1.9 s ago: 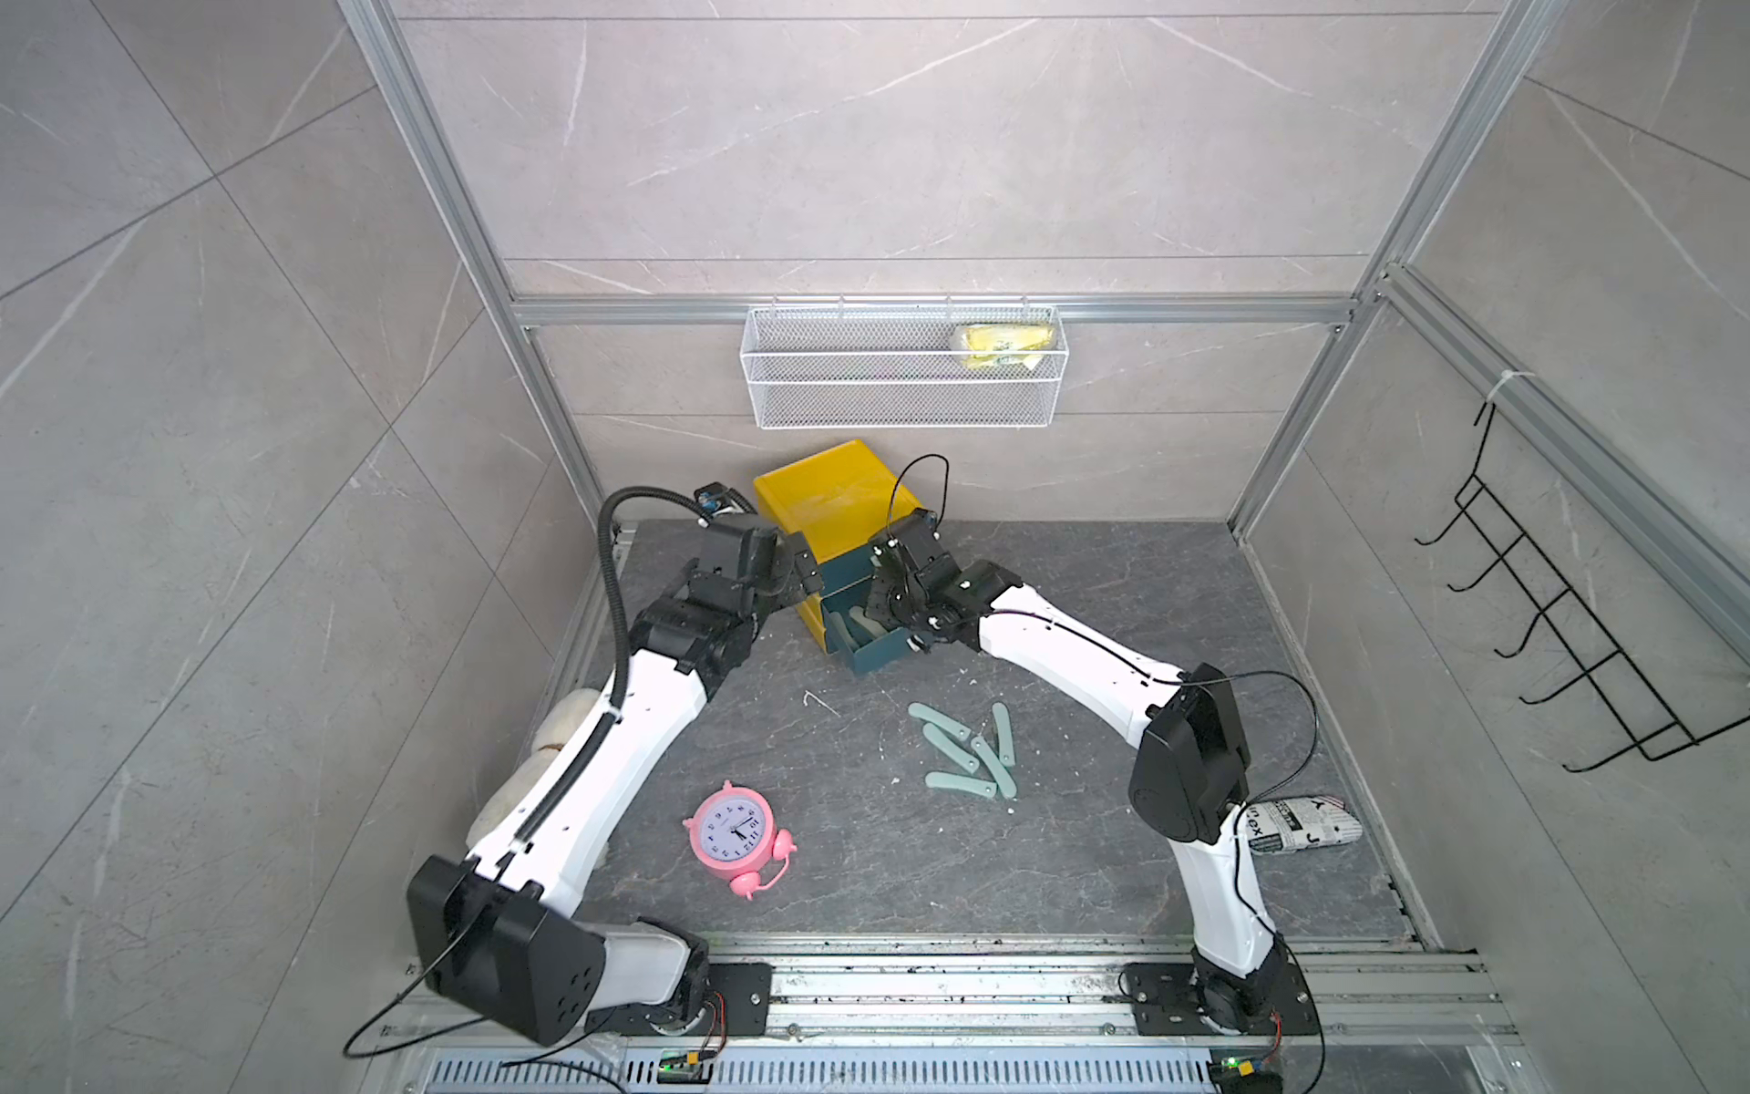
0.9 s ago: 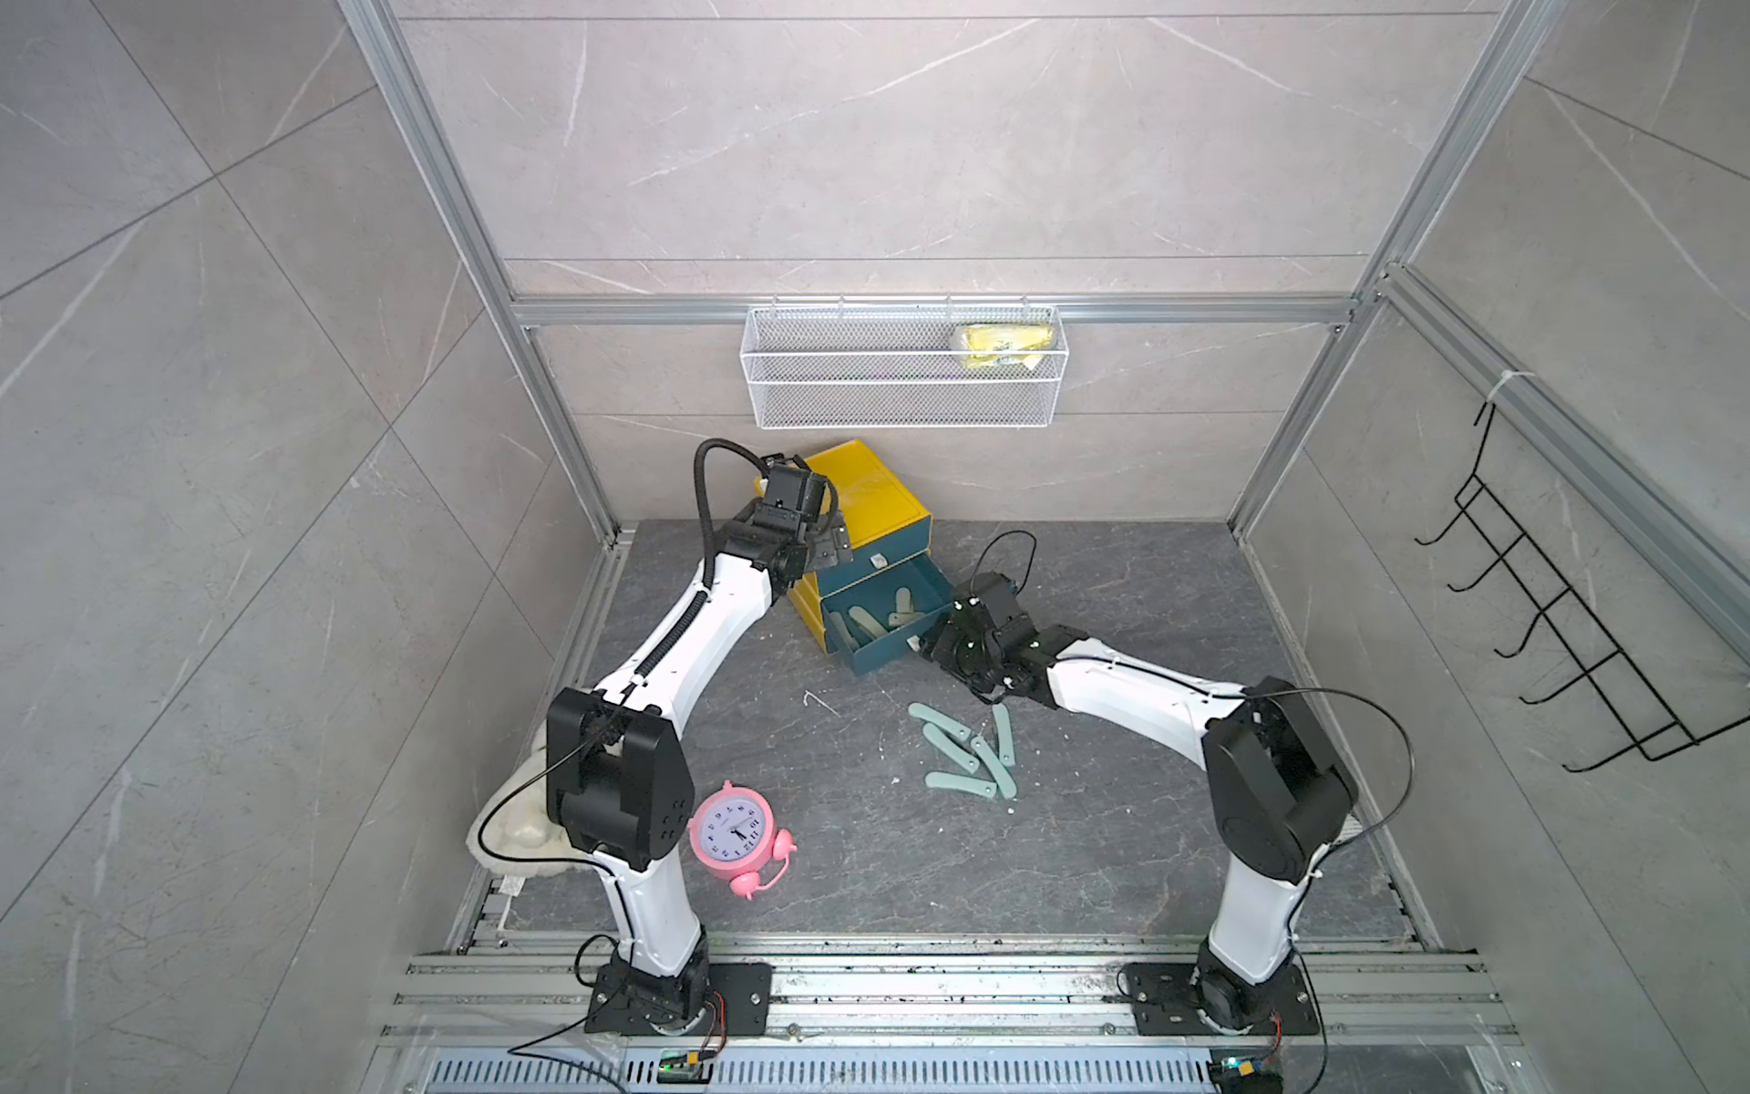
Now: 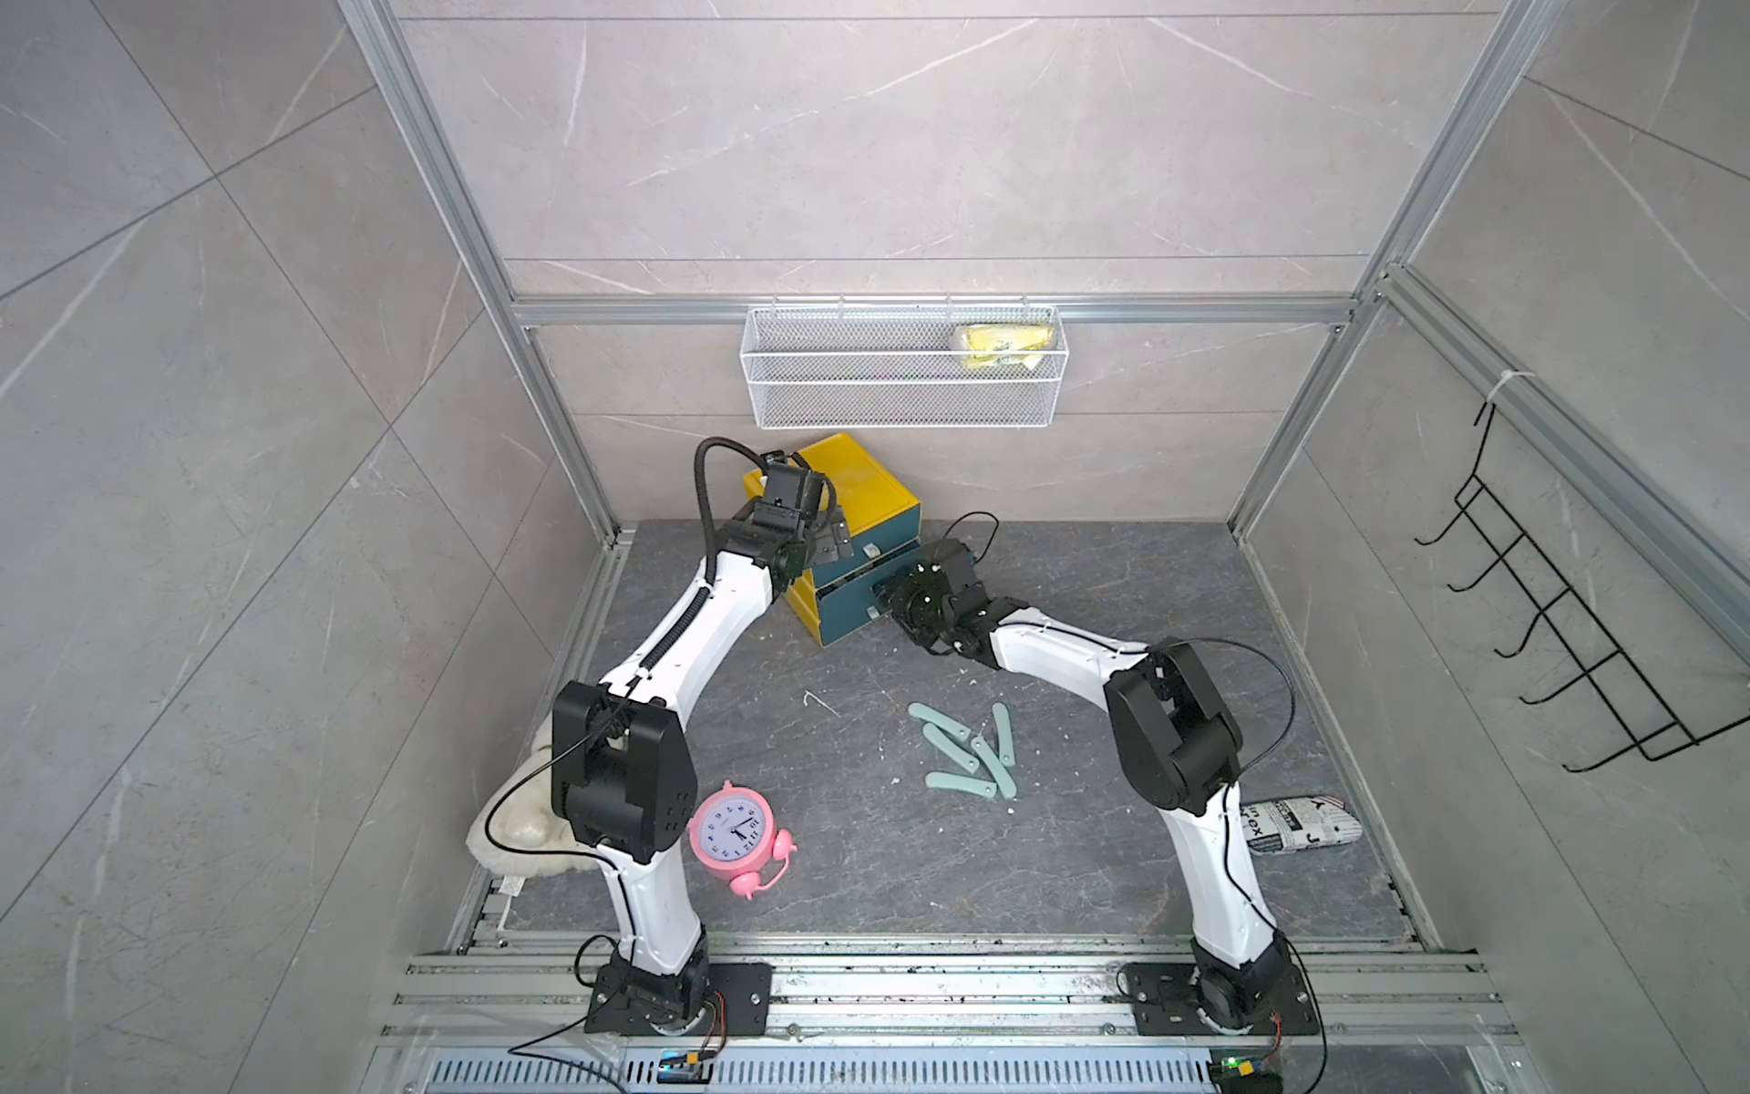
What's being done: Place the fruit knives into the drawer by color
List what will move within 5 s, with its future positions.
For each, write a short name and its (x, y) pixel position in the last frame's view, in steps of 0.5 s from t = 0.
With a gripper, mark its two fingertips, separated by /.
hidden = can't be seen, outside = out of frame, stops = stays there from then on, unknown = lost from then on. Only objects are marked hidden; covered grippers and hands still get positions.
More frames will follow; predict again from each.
teal drawer: (856, 599) (856, 599) (856, 599) (856, 599) (869, 610) (881, 620) stops
robot's left gripper: (776, 548)/(838, 533) (777, 546)/(839, 531) (777, 546)/(839, 531) (779, 545)/(840, 529) (785, 540)/(845, 525) (787, 538)/(847, 523) (784, 538)/(847, 523) (777, 561)/(846, 543) (805, 740)/(870, 728) stops
robot's right gripper: (874, 586)/(896, 609) (874, 597)/(892, 620) (873, 603)/(884, 619) (869, 606)/(873, 613) (881, 619)/(882, 619) (908, 655)/(908, 656) (901, 636)/(916, 660) (928, 646)/(952, 668) (974, 696)/(1008, 706) (995, 723)/(1031, 728) (995, 727)/(1022, 727)

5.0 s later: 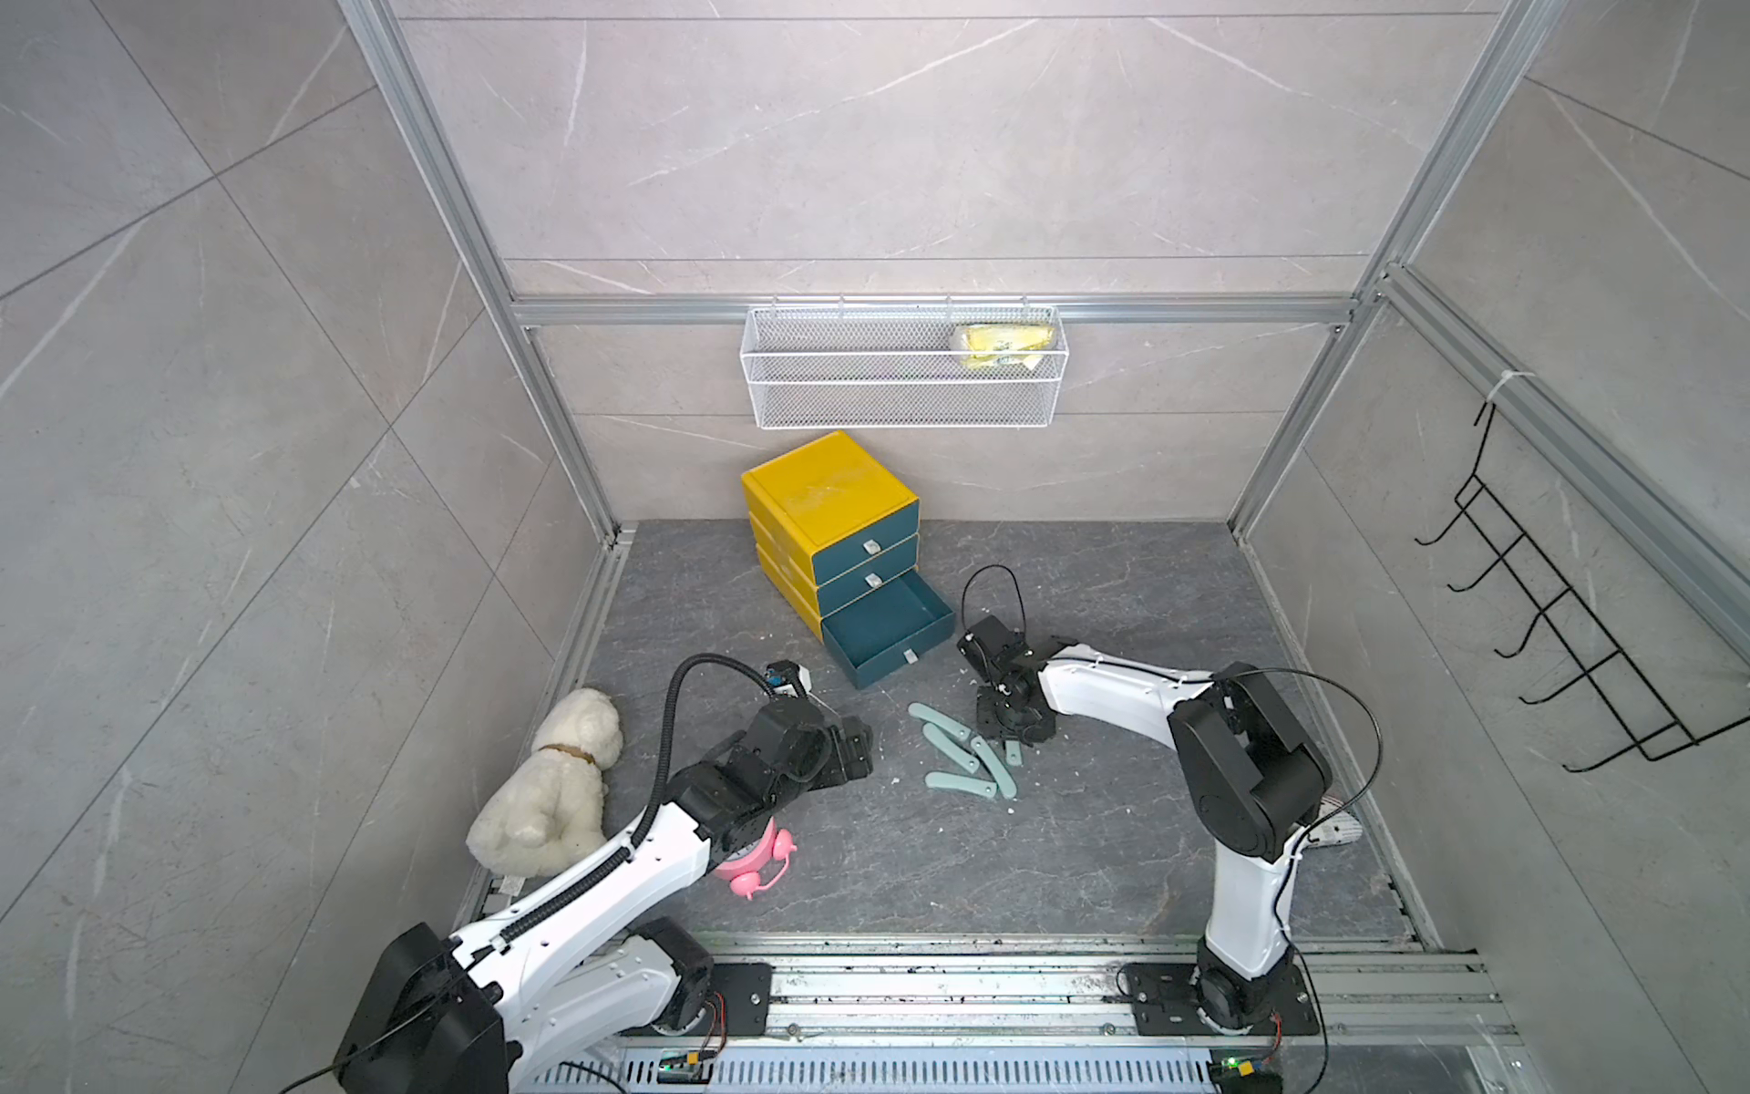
mint green fruit knife: (1009, 733) (1009, 733) (959, 646) (897, 607) (897, 626) stops
robot's left gripper: (805, 747)/(868, 732) (808, 750)/(871, 736) (805, 751)/(868, 737) (809, 754)/(872, 741) (811, 757)/(874, 744) (838, 741)/(900, 733) (917, 754)/(960, 757) (926, 736)/(971, 742) (915, 725)/(967, 726) (953, 703)/(992, 709) (958, 713)/(978, 722)
robot's right gripper: (995, 727)/(1022, 727) (1002, 725)/(1017, 726) (964, 645)/(979, 646) (892, 595)/(905, 598) (885, 601)/(914, 607) (940, 614)/(971, 622) (1009, 693)/(1041, 701) (1025, 718)/(1057, 726) (1033, 710)/(1065, 719) (1044, 718)/(1076, 728) (1048, 715)/(1079, 726)

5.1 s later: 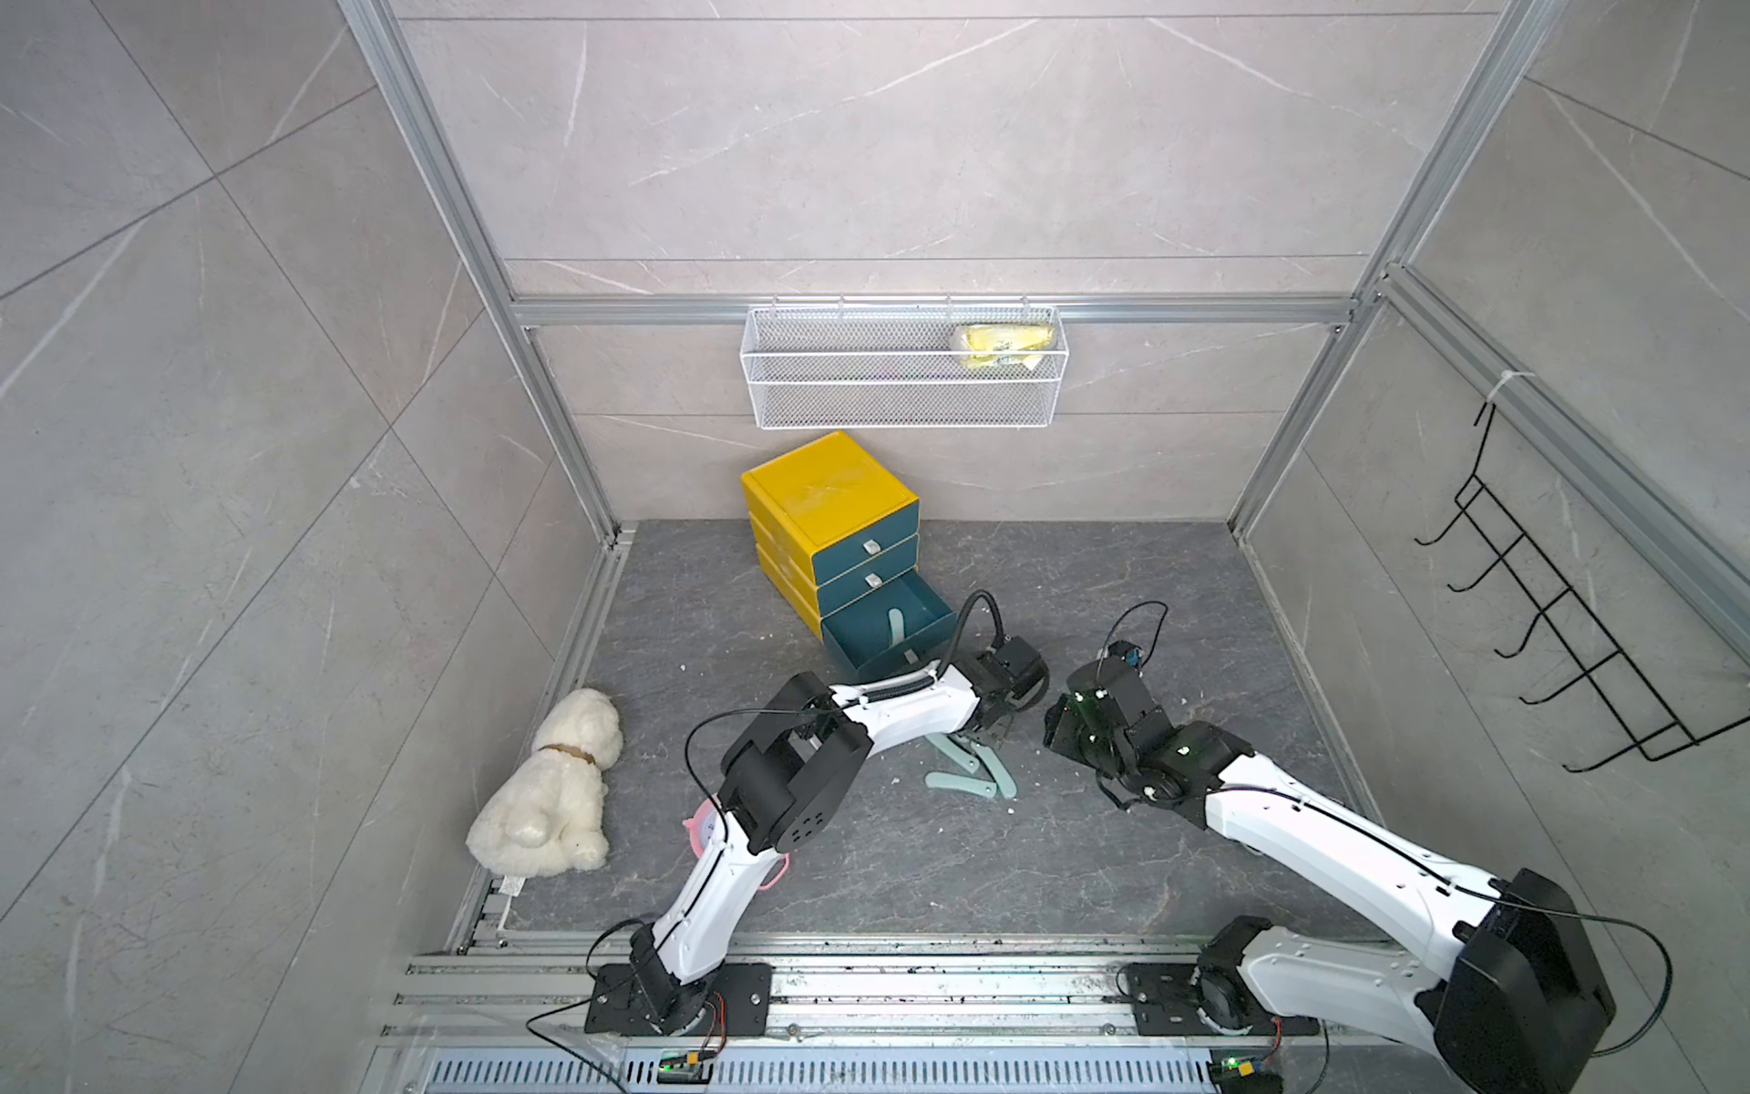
robot's left gripper: (959, 712)/(978, 721) (962, 711)/(973, 717) (951, 704)/(981, 717) (955, 698)/(997, 710) (945, 697)/(991, 708) (952, 710)/(979, 718) (955, 711)/(971, 716) (954, 707)/(969, 712) (925, 664)/(940, 667) (883, 613)/(900, 617) (871, 615)/(918, 624)

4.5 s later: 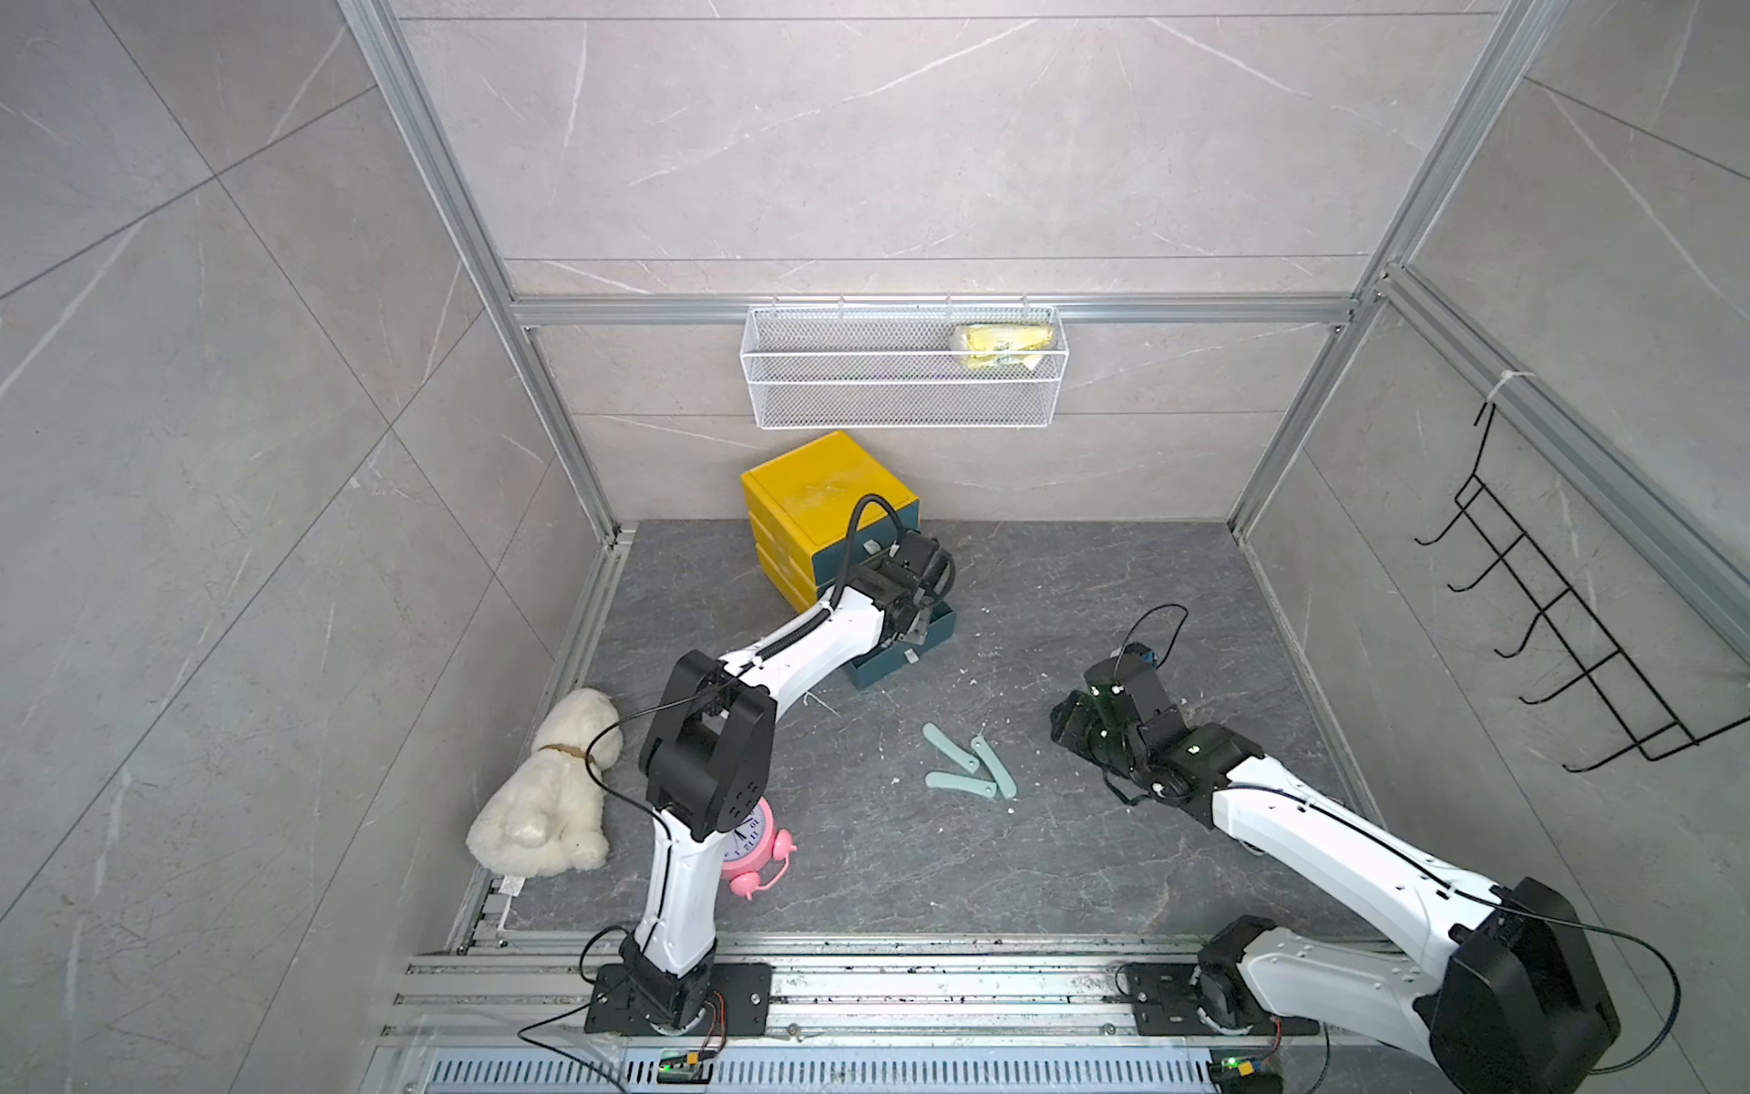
mint green fruit knife: (949, 747) (949, 747) (949, 747) (949, 747) (949, 747) (949, 747) (949, 747) (949, 748) (938, 712) (915, 636) (909, 633)
robot's left gripper: (883, 613)/(900, 616) (871, 615)/(918, 624) (865, 681)/(920, 685) (814, 712)/(874, 710) (803, 724)/(875, 721) (797, 720)/(869, 716) (797, 724)/(868, 721) (796, 725)/(868, 722) (797, 726)/(868, 722) (795, 738)/(865, 732) (802, 743)/(871, 737)
robot's right gripper: (1053, 712)/(1081, 727) (1031, 728)/(1063, 739) (949, 757)/(983, 751) (927, 745)/(957, 735) (938, 748)/(961, 737) (931, 749)/(954, 739) (934, 749)/(961, 737) (939, 748)/(957, 741) (945, 745)/(959, 740) (893, 629)/(907, 627) (892, 608)/(905, 611)

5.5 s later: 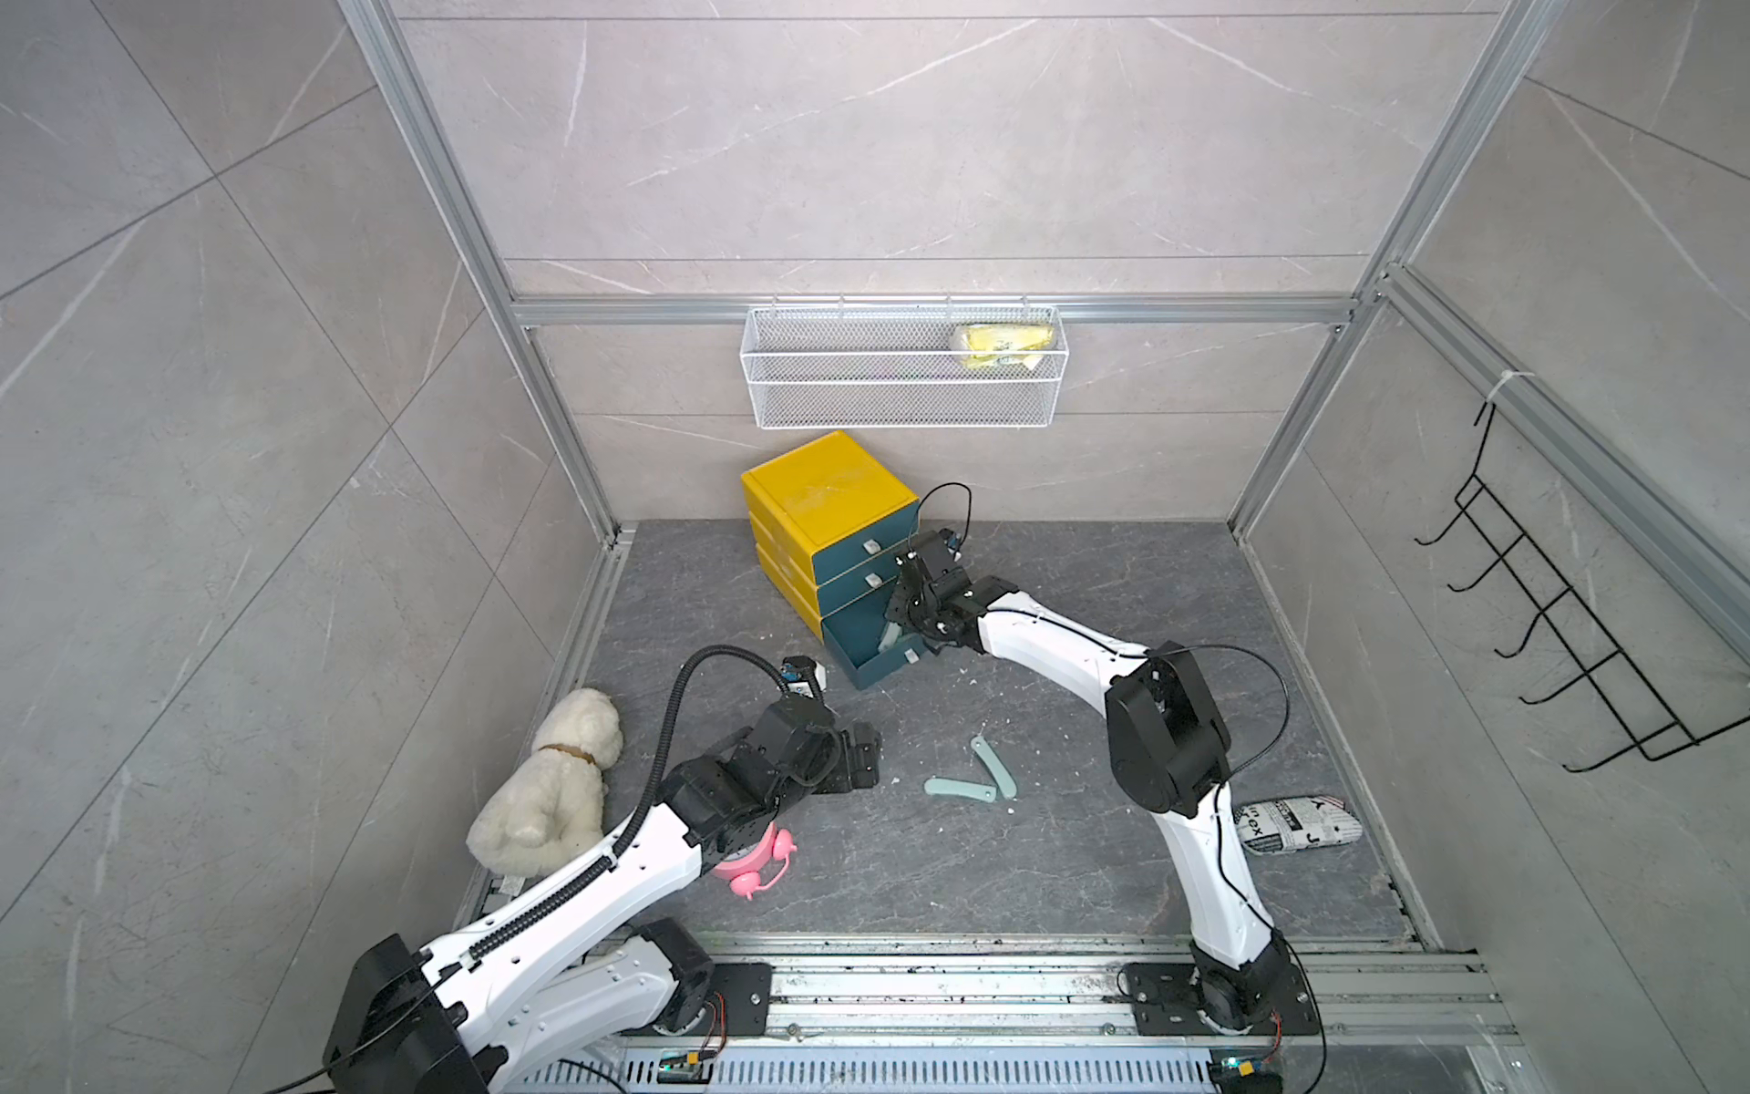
robot's left gripper: (809, 744)/(878, 739) (818, 745)/(886, 741) (887, 734)/(951, 744) (941, 759)/(997, 785) (958, 793)/(1005, 819) (961, 799)/(989, 822) (972, 801)/(988, 815) (971, 798)/(986, 811) (954, 768)/(971, 780) (957, 795)/(994, 817) (955, 798)/(985, 813)
robot's right gripper: (888, 599)/(916, 610) (905, 596)/(938, 608) (974, 673)/(1012, 682) (1036, 705)/(1076, 717) (1057, 694)/(1096, 709) stops

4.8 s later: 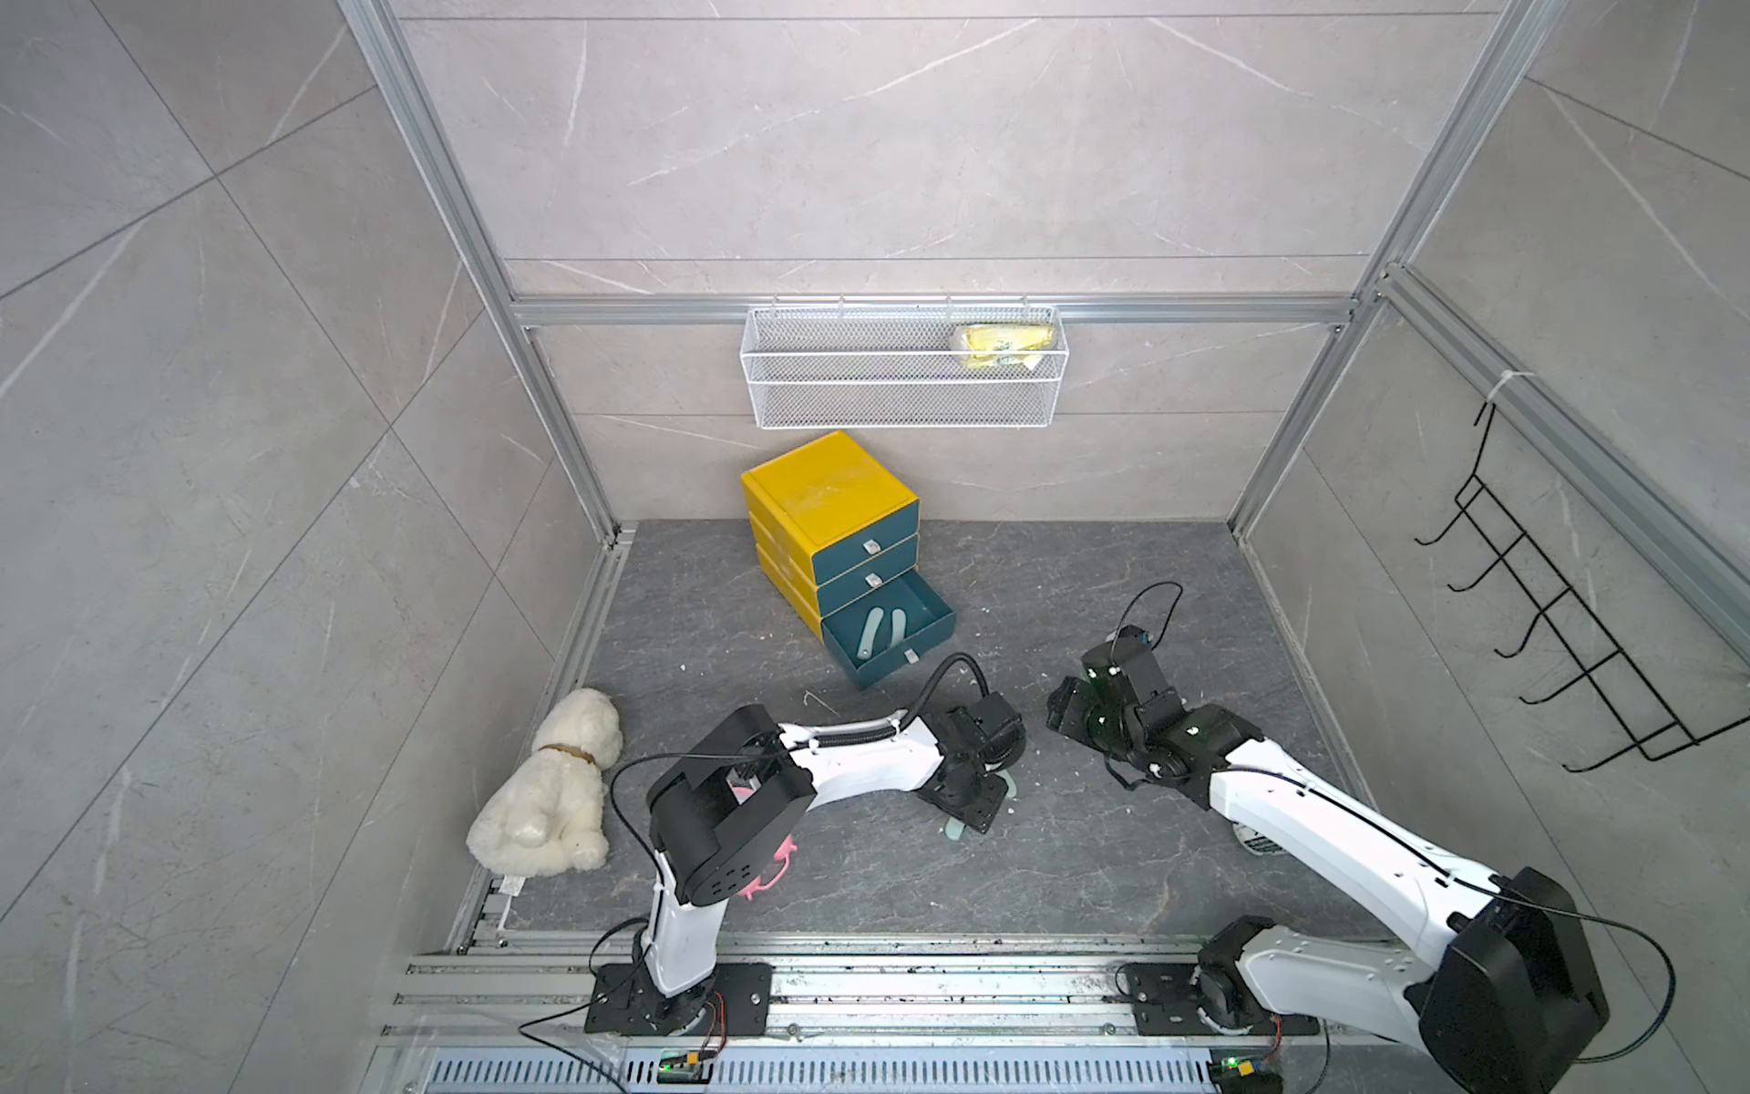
mint green fruit knife: (965, 807) (965, 807) (965, 807) (933, 763) hidden hidden hidden hidden hidden (883, 635) (883, 635)
robot's left gripper: (955, 799)/(990, 818) (954, 797)/(982, 814) (963, 797)/(980, 808) (934, 760)/(949, 768) (888, 649)/(905, 654) (879, 608)/(893, 615) (864, 608)/(905, 625) (851, 616)/(921, 624) (803, 734)/(871, 732) (801, 754)/(868, 748) (801, 755)/(868, 748)
robot's right gripper: (1050, 699)/(1088, 714) (1053, 701)/(1092, 716) (1055, 700)/(1093, 716) (1053, 701)/(1091, 716) (1050, 699)/(1088, 715) (1050, 699)/(1088, 715) (1040, 708)/(1078, 723) (990, 750)/(1029, 750) (978, 762)/(1014, 756) (980, 769)/(1009, 763) (984, 764)/(1000, 761)

